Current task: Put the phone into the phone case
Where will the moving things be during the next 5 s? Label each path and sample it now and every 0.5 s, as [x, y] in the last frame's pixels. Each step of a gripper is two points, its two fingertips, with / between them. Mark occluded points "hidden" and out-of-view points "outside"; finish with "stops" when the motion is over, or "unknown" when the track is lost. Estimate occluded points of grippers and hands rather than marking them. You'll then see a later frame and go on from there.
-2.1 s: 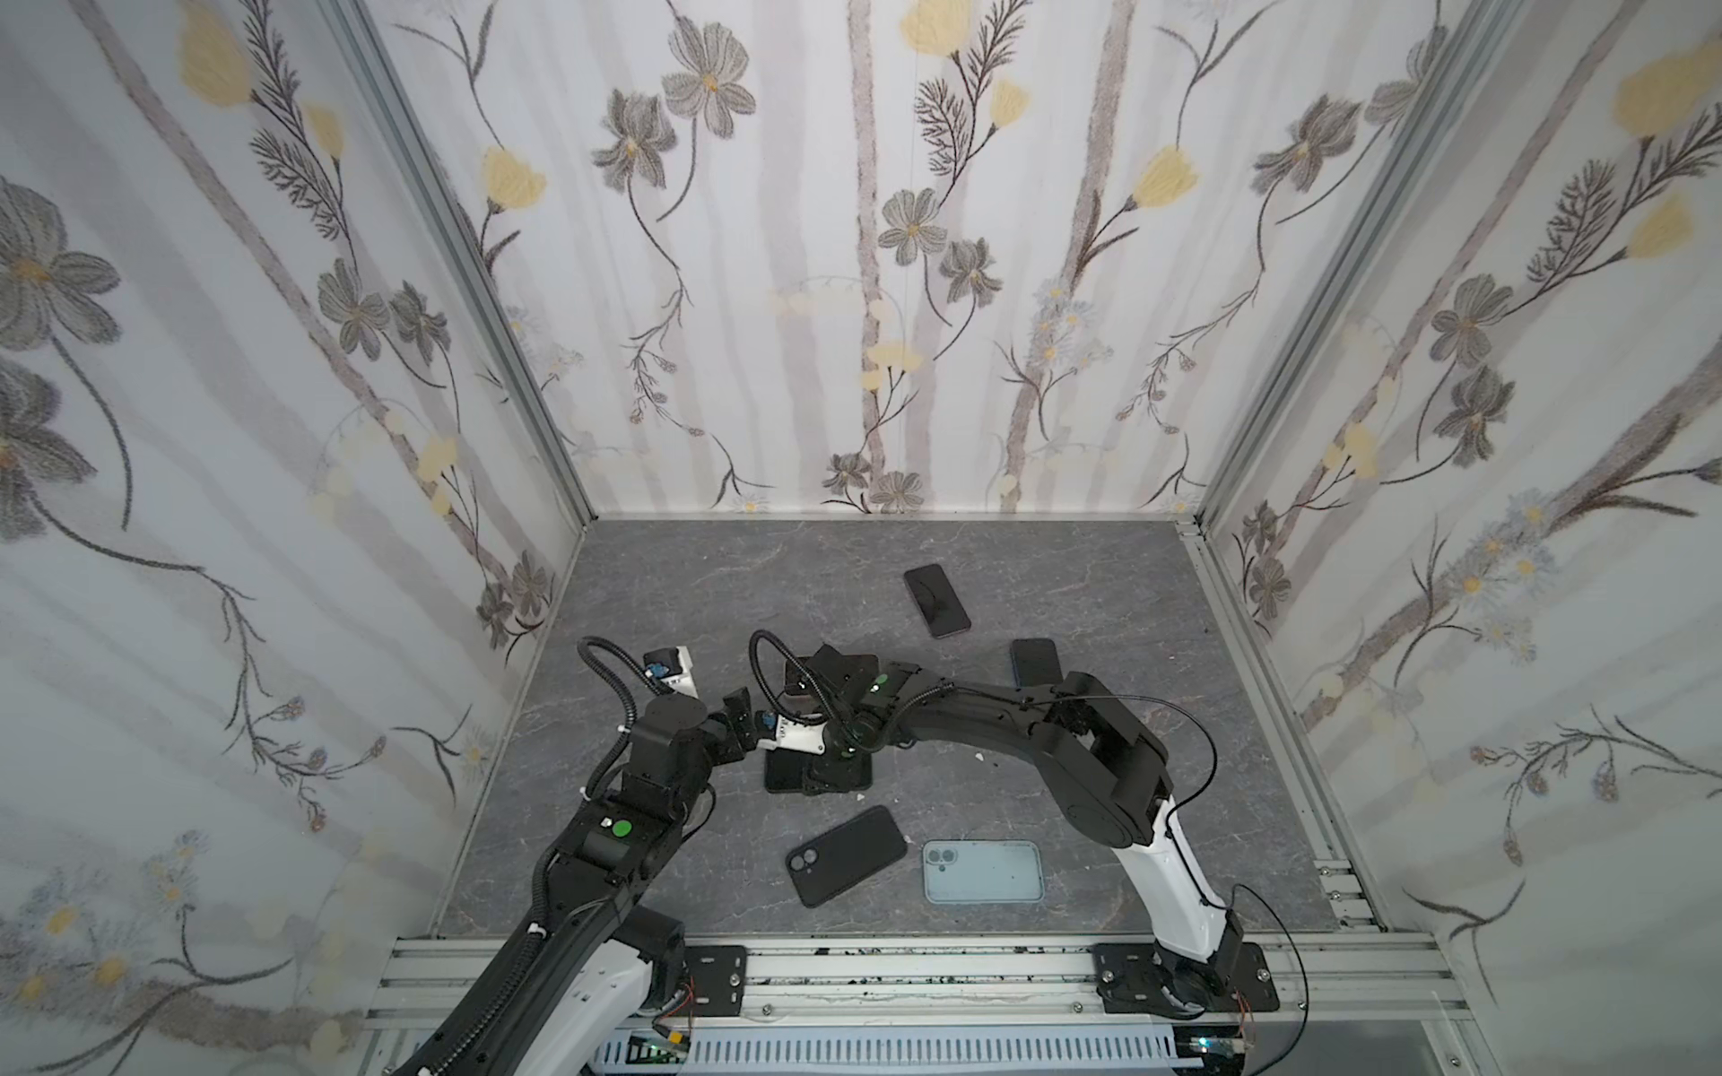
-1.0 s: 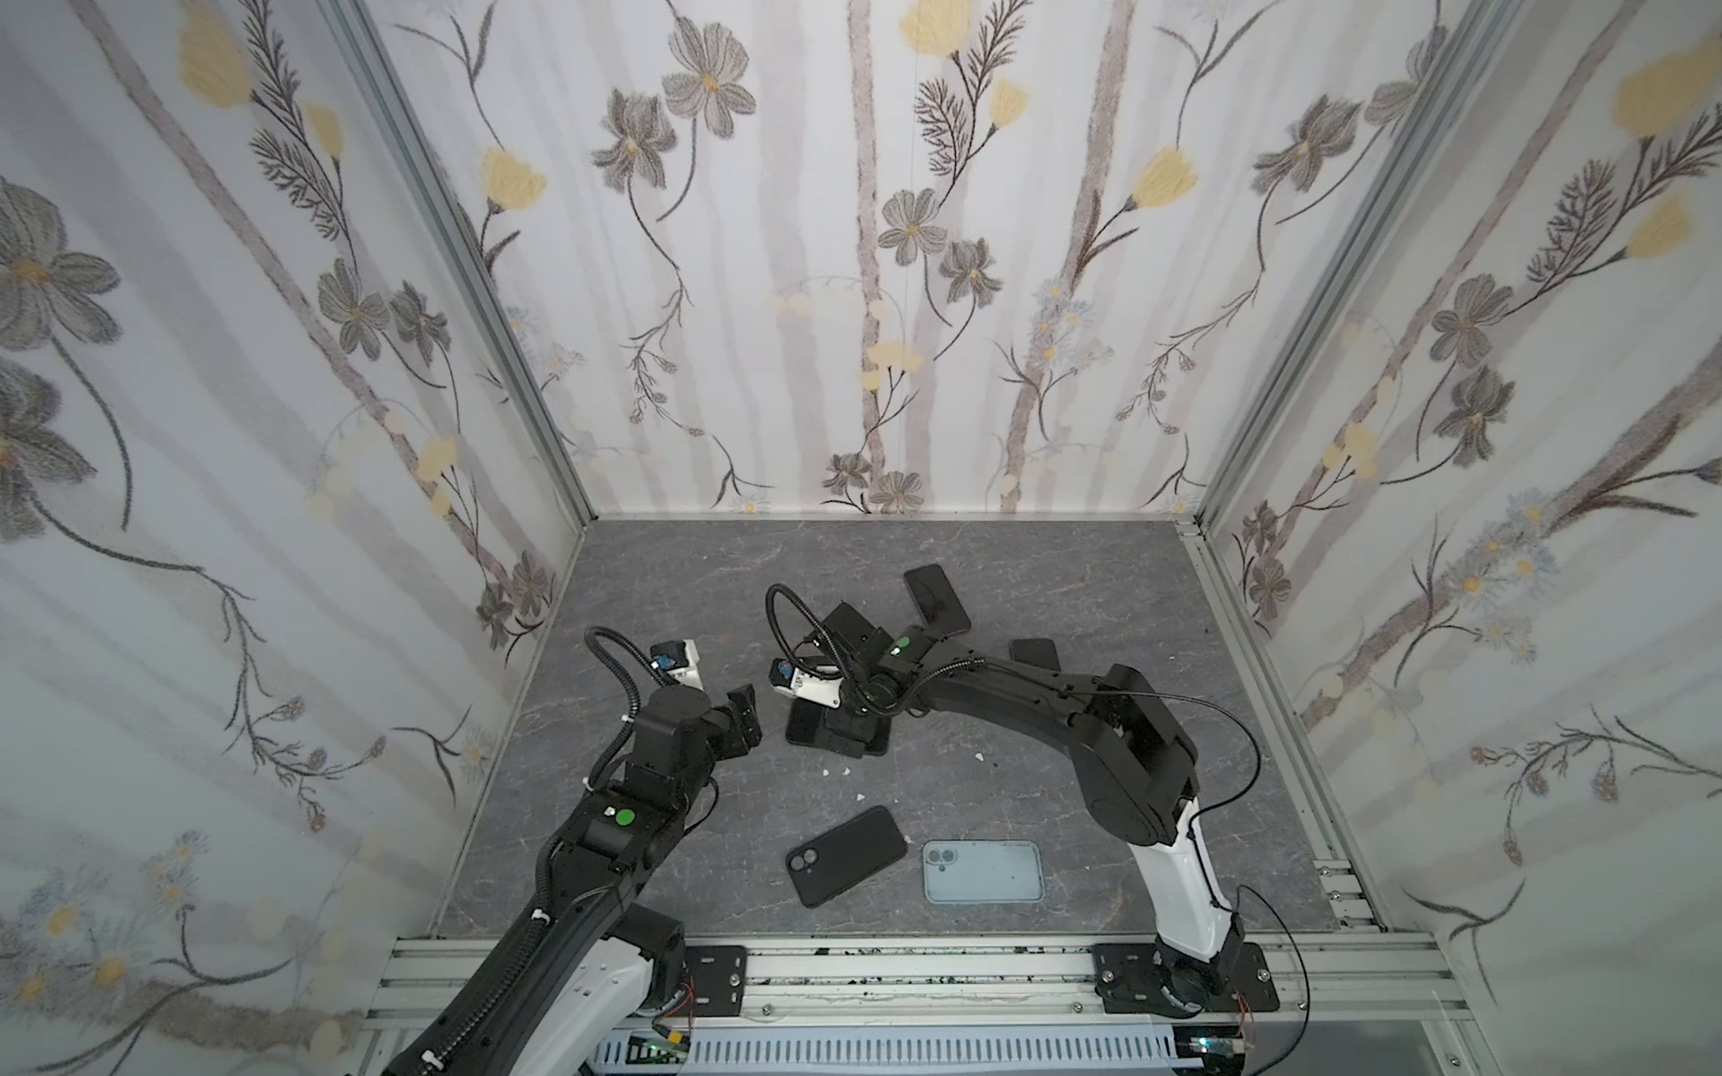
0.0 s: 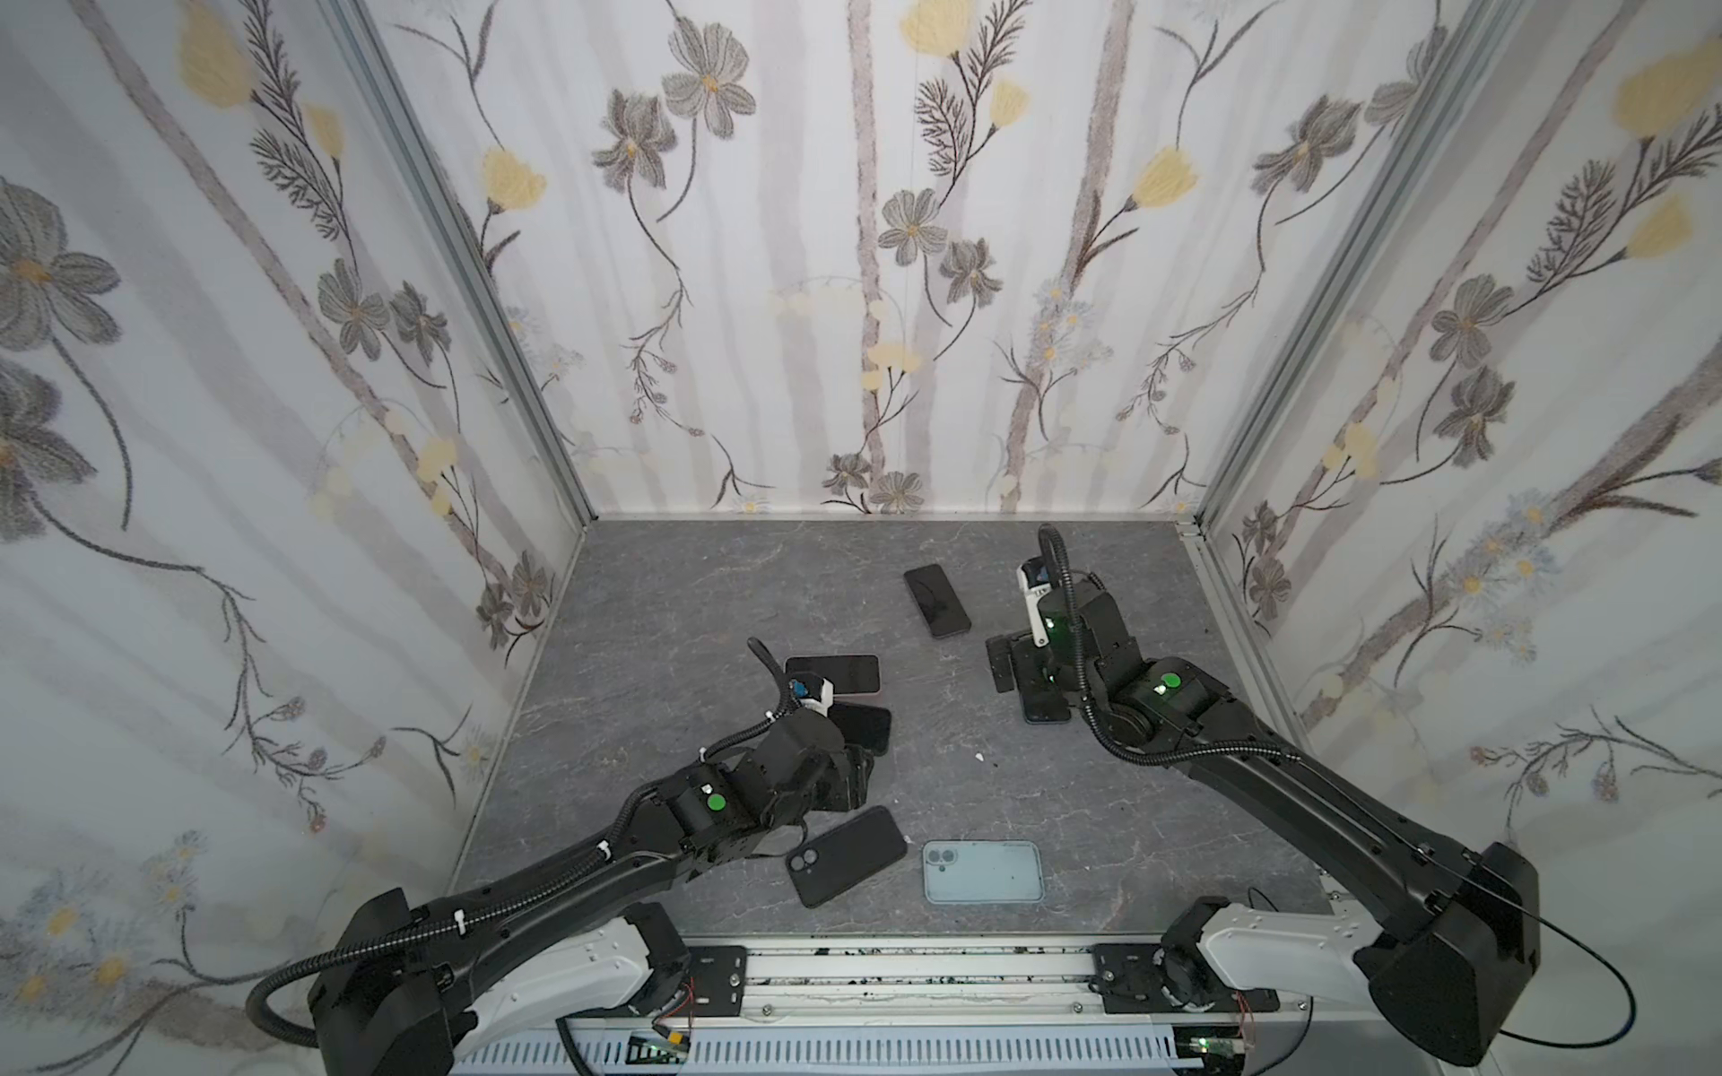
black phone case: [845, 855] [845, 855] [846, 857] [872, 829] [914, 789] [937, 770] stops
left gripper: [866, 756]/[861, 796] [871, 806]/[863, 848] [894, 810]/[886, 853] [940, 780]/[934, 820] [986, 745]/[984, 784] [1010, 704]/[1004, 745] [1004, 660]/[993, 702] [986, 644]/[970, 688] [964, 657]/[945, 704] [943, 670]/[920, 720] [938, 672]/[913, 724]
right gripper: [1001, 689]/[993, 640] [1043, 693]/[1040, 646] [1058, 711]/[1055, 662] [1071, 693]/[1072, 647] [1079, 682]/[1080, 638] [1058, 677]/[1056, 637] [1027, 664]/[1024, 626] [1010, 663]/[1008, 625] [1007, 679]/[1005, 639] [1004, 694]/[1002, 654] [1009, 694]/[1024, 667]

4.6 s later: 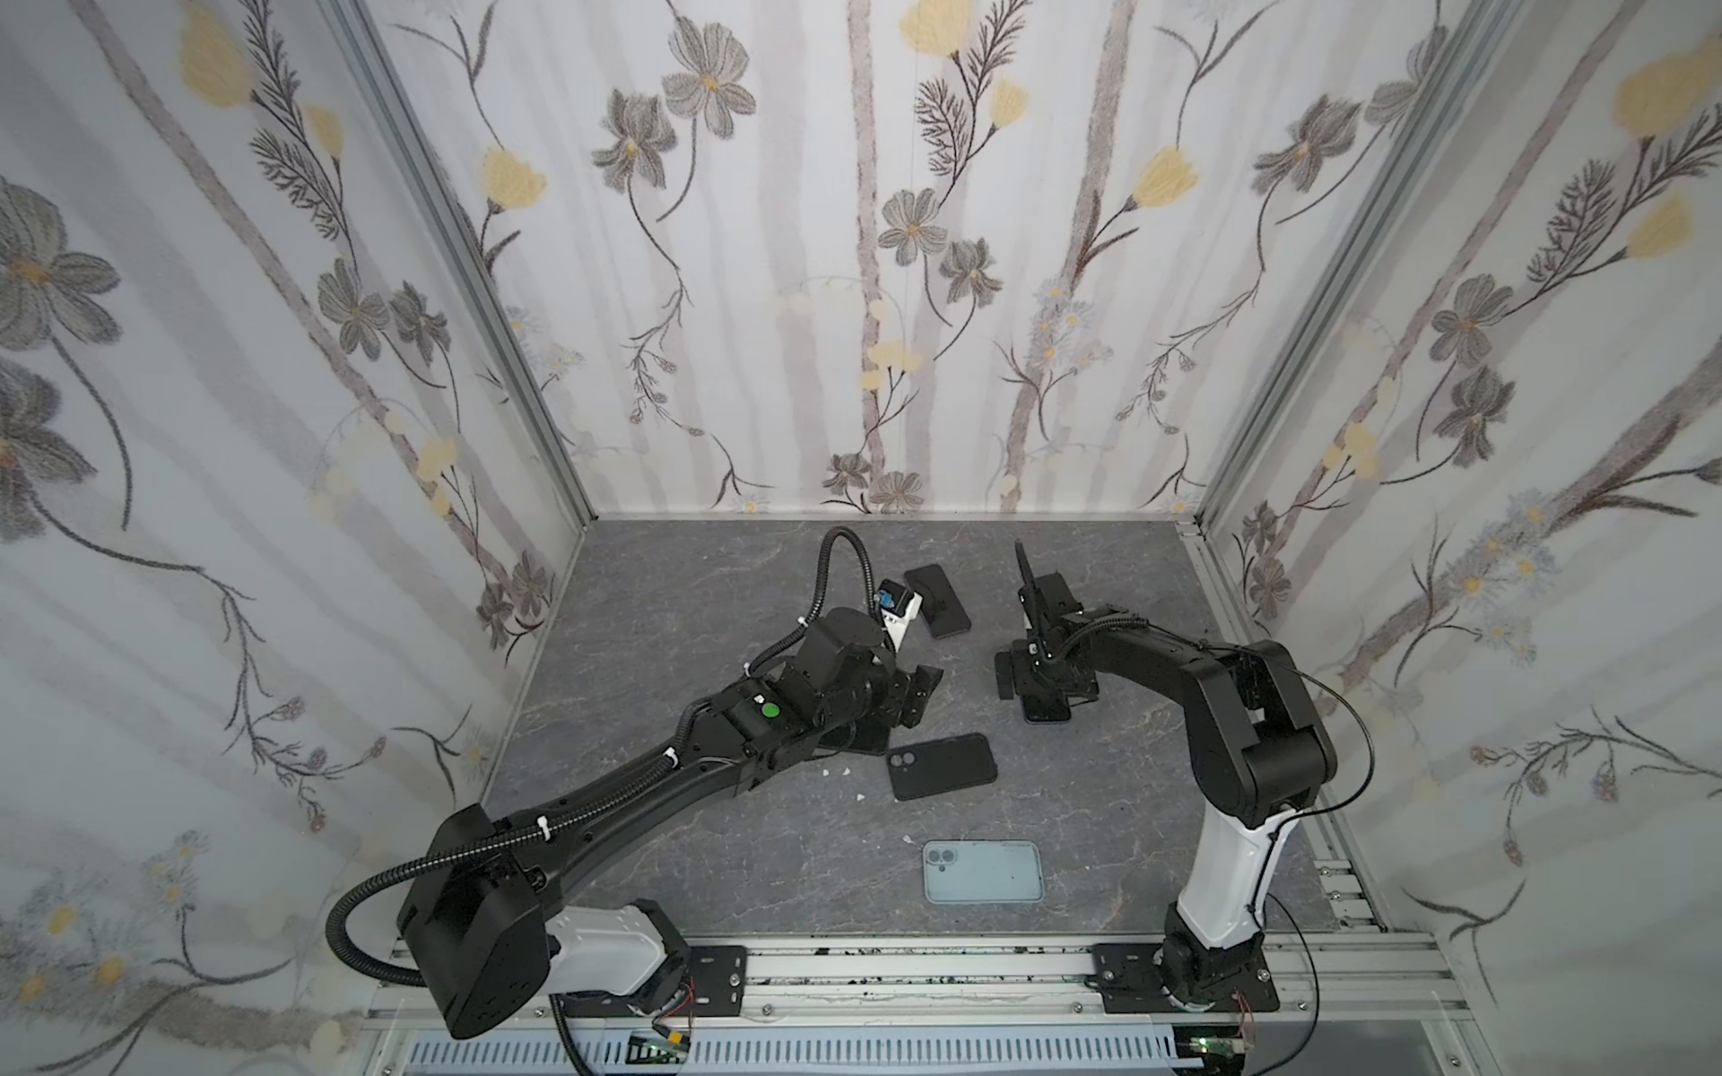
dark glossy smartphone: [1041, 678] [1033, 680] [1030, 685] [1036, 696] [1042, 704] [1044, 702] [1043, 683] [1049, 654] [1016, 637] [990, 639] [976, 638]
left gripper: [939, 672]/[915, 724] [937, 672]/[913, 724] [936, 672]/[912, 723] [936, 671]/[910, 722] [935, 669]/[909, 720] [931, 664]/[907, 716] [941, 646]/[918, 695] [966, 594]/[947, 635] [987, 610]/[973, 634] [973, 613]/[959, 631] [954, 609]/[942, 625]
right gripper: [1004, 697]/[1001, 656] [1010, 693]/[1030, 670] [1016, 695]/[1049, 683] [1021, 705]/[1055, 695] [1025, 713]/[1061, 705] [1025, 713]/[1063, 705] [1026, 698]/[1062, 693] [1033, 678]/[1060, 672] [998, 672]/[1020, 663] [973, 677]/[994, 664] [964, 676]/[984, 662]

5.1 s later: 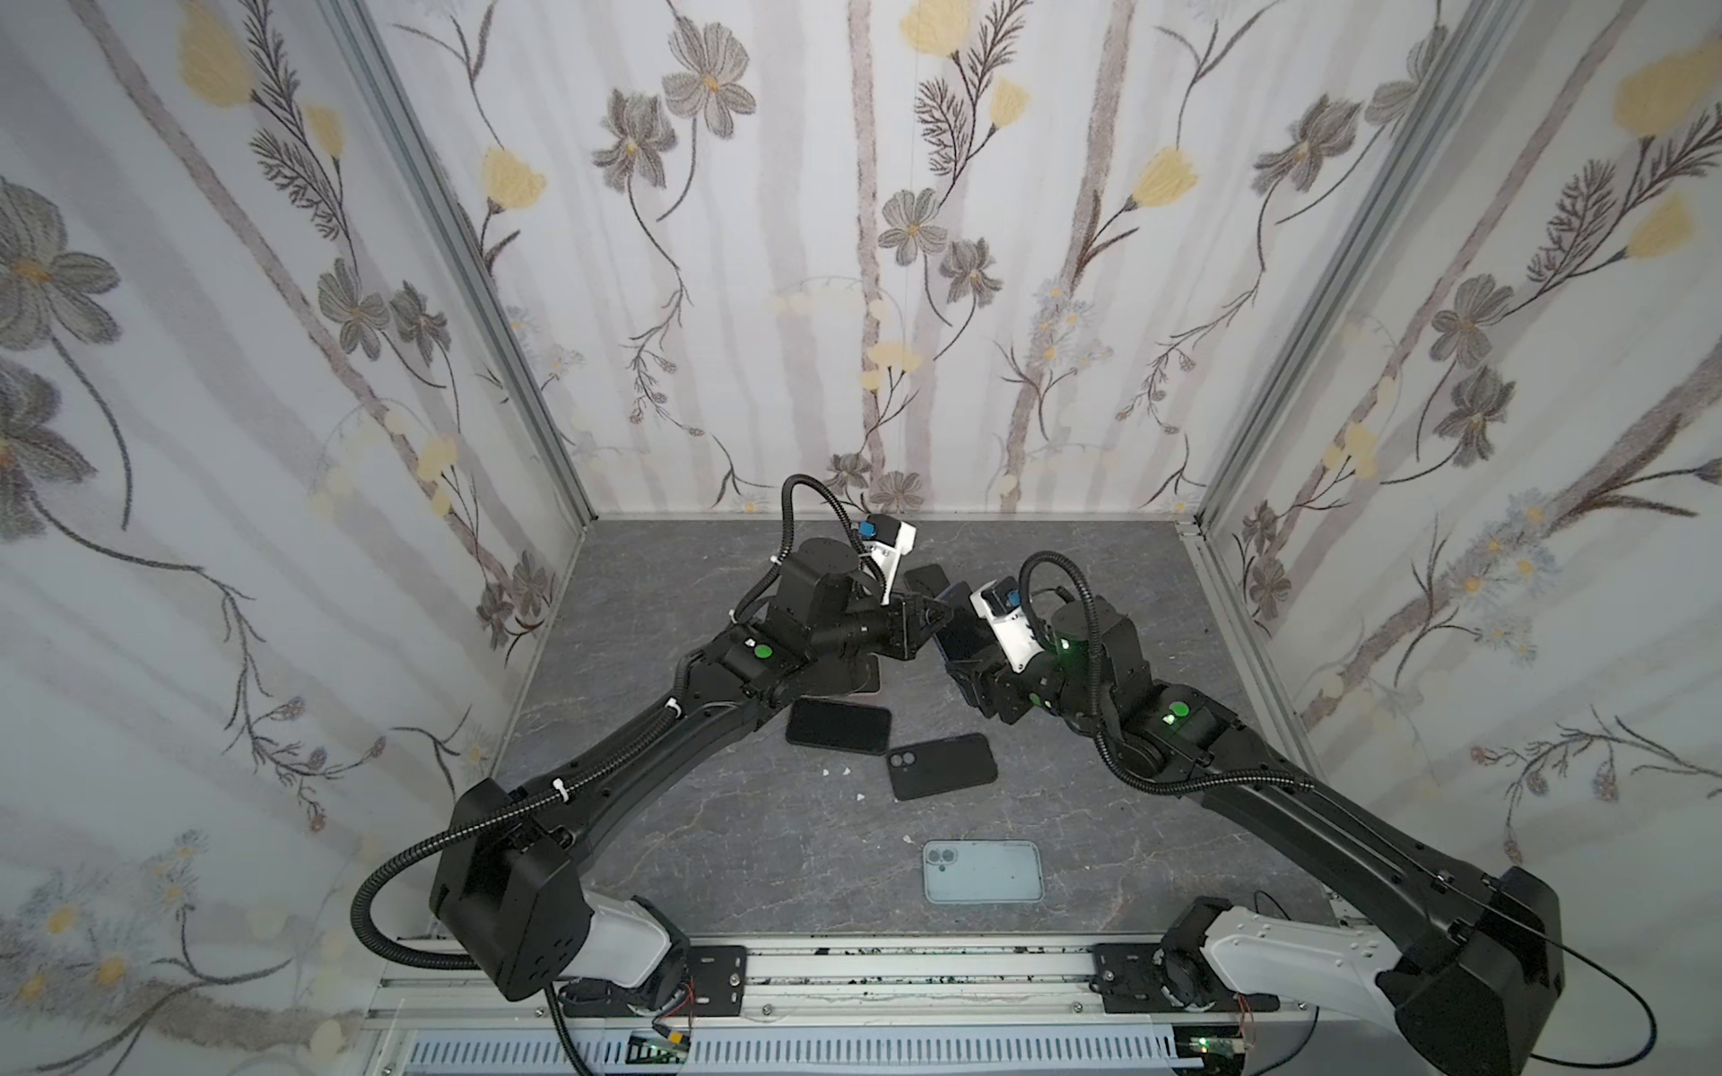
dark glossy smartphone: [974, 638] [958, 602] [929, 571] [917, 552] [912, 546] [913, 556] [913, 570] [937, 578] [993, 656] [981, 703] [953, 738]
left gripper: [950, 608]/[939, 624] [930, 581]/[921, 595] [889, 556]/[887, 570] [869, 544]/[871, 556] [854, 541]/[858, 551] [854, 547]/[858, 558] [857, 558]/[860, 569] [845, 579]/[851, 586] [833, 664]/[837, 691] [851, 707]/[850, 739] [875, 737]/[870, 769]
right gripper: [963, 675]/[982, 662] [954, 617]/[969, 626] [961, 597]/[970, 597] [954, 591]/[962, 586] [958, 581]/[966, 576] [958, 579]/[965, 572] [951, 584]/[958, 576] [969, 586]/[977, 578] [1022, 662]/[1026, 647] [1011, 701]/[1012, 685] [982, 727]/[983, 710]

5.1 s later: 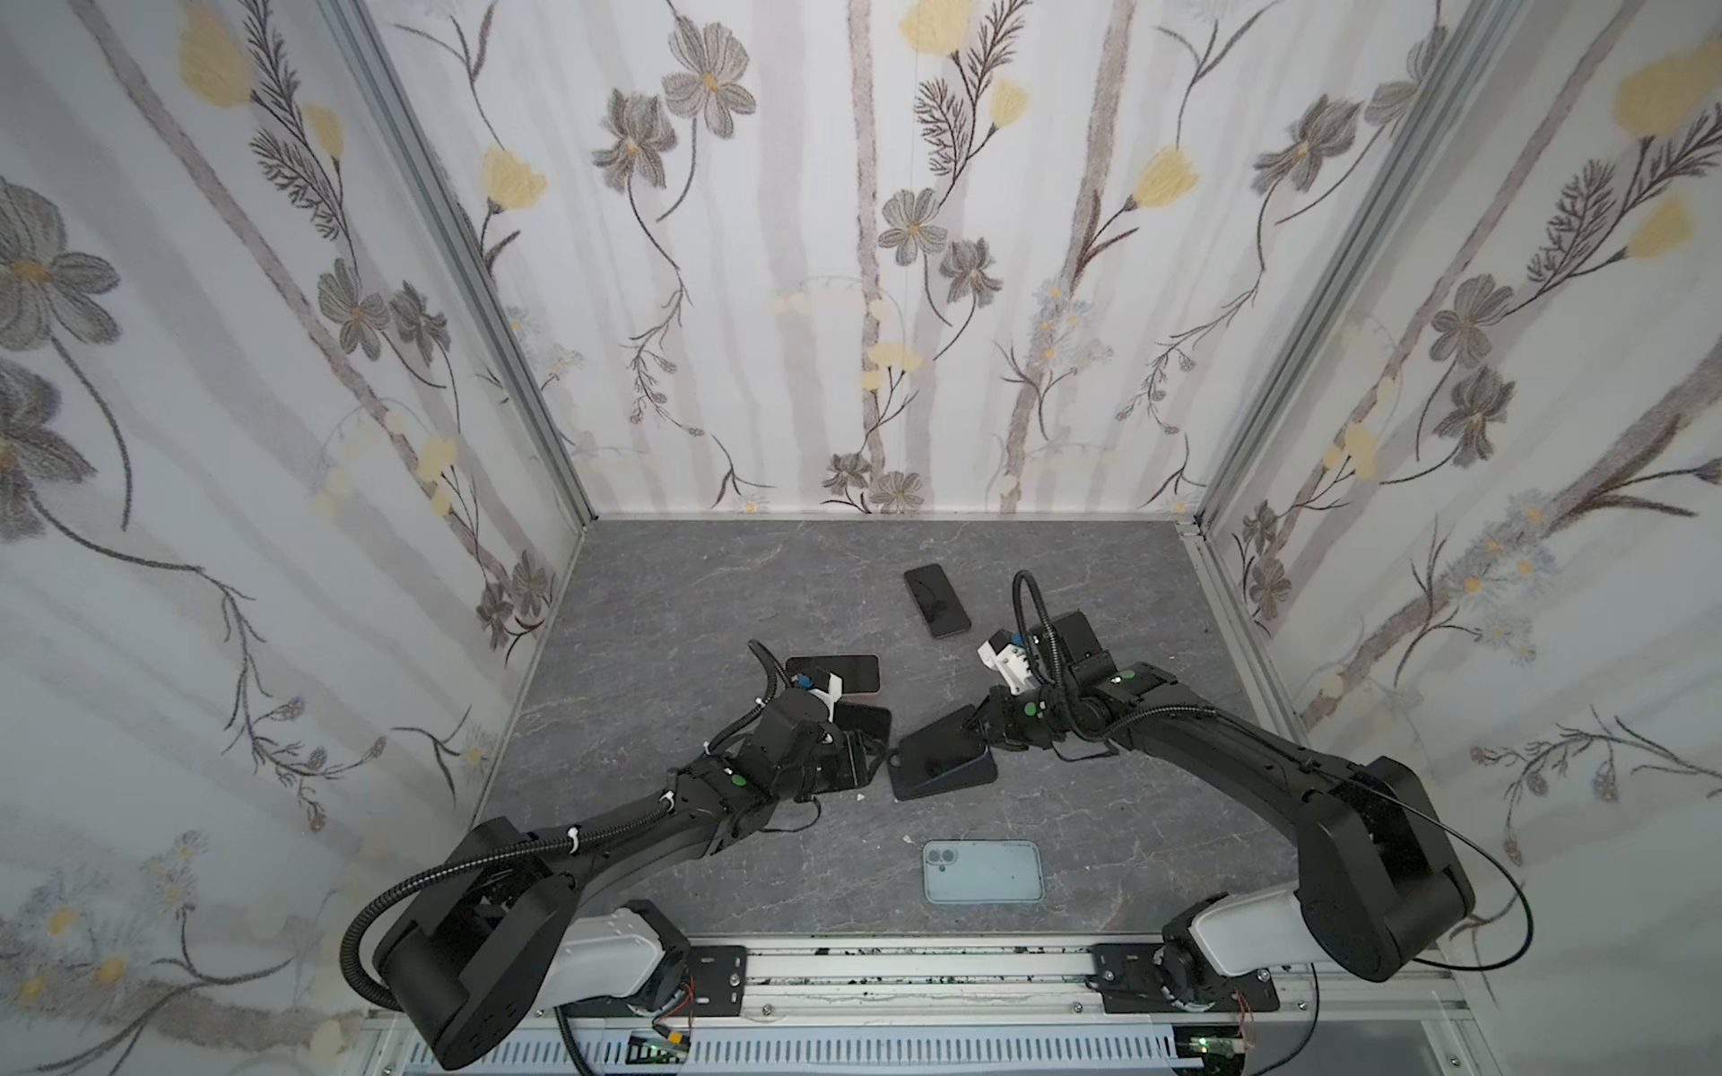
right gripper: [977, 732]/[977, 716] [974, 737]/[974, 721] [971, 748]/[971, 732] [978, 763]/[978, 745] [986, 771]/[986, 753] stops

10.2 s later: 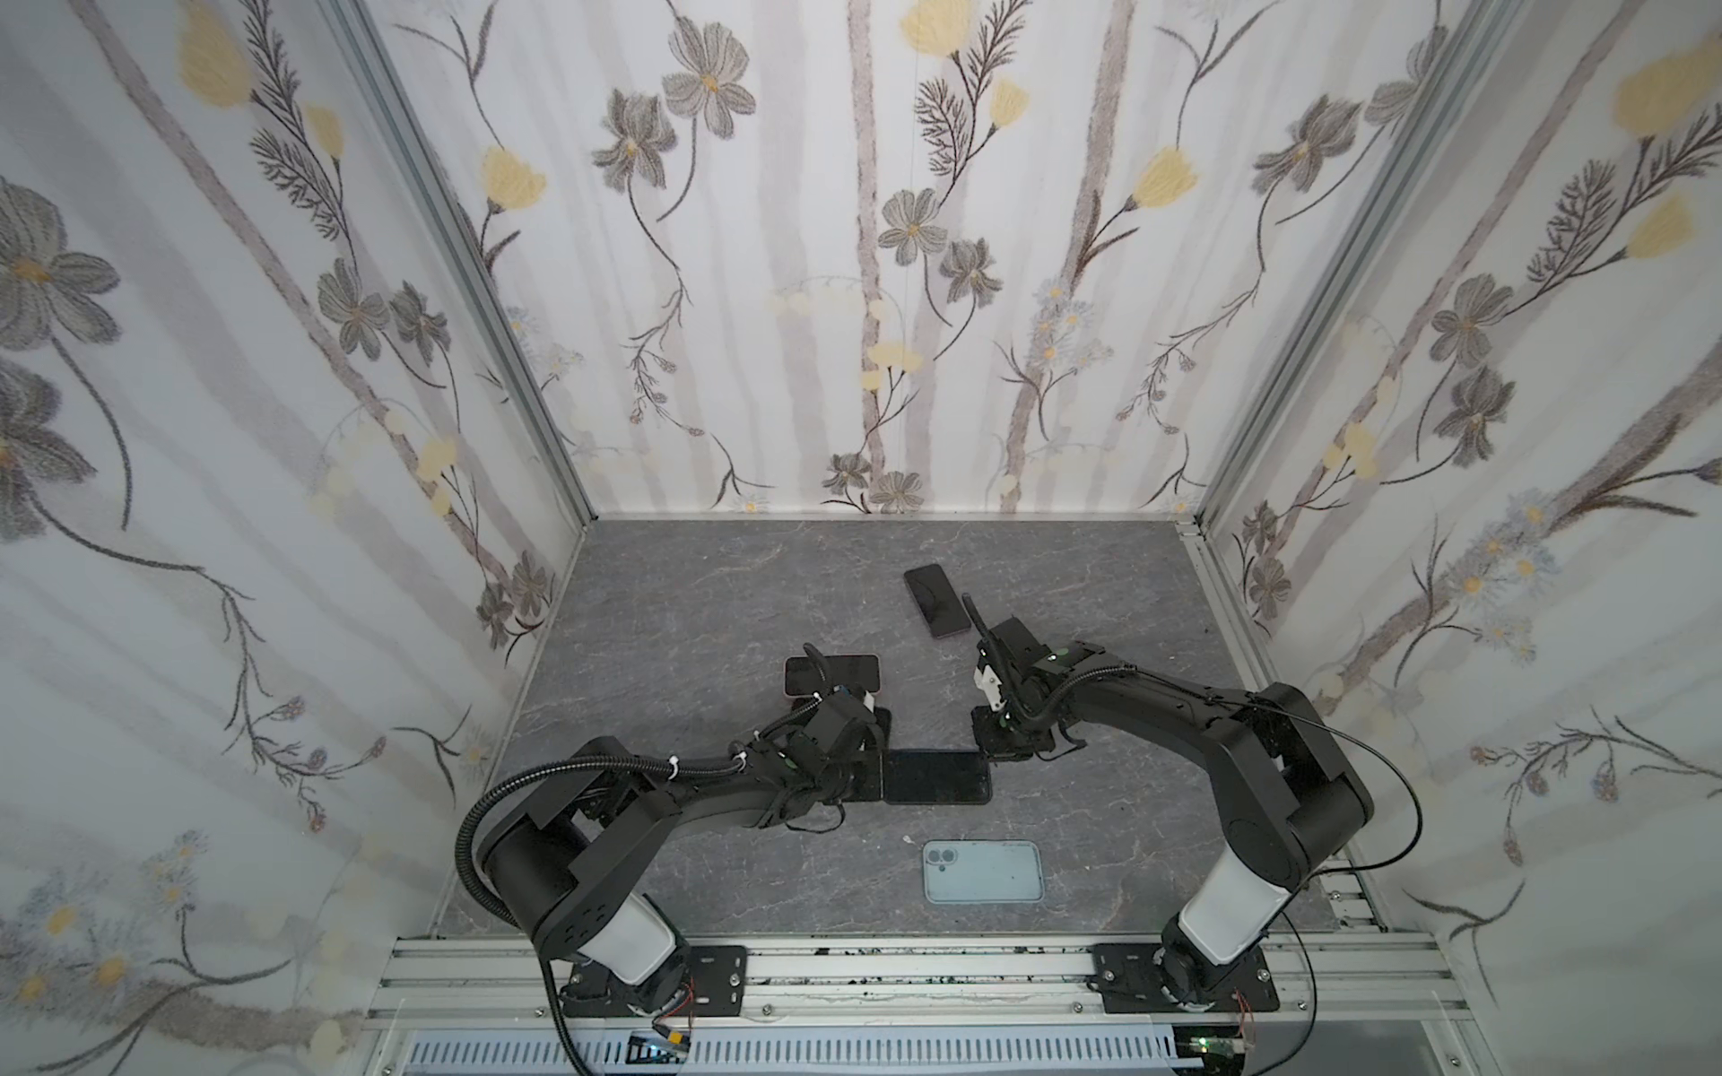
black phone case: [936, 777] [936, 777] [936, 777] [936, 777] [936, 777] [936, 777] [909, 788] [865, 806] [841, 807] [826, 796] [810, 780]
dark glossy smartphone: [936, 777] [936, 777] [936, 777] [936, 777] [936, 777] [936, 777] [909, 788] [865, 806] [841, 807] [826, 794] [810, 777]
left gripper: [883, 761]/[880, 796] [884, 761]/[881, 796] [884, 756]/[881, 790] [877, 751]/[873, 784] [866, 759]/[861, 794] [859, 760]/[853, 795] [840, 768]/[835, 803] [815, 782]/[810, 817] [793, 803]/[792, 838] [778, 785]/[780, 818] [770, 761]/[775, 794]
right gripper: [982, 756]/[977, 737] [979, 763]/[973, 744] [979, 759]/[972, 739] [980, 760]/[972, 738] [974, 773]/[967, 753] [973, 776]/[968, 755] [953, 791]/[948, 768] [919, 809]/[914, 782] [897, 817]/[892, 793] [874, 815]/[872, 788] [858, 799]/[856, 772]

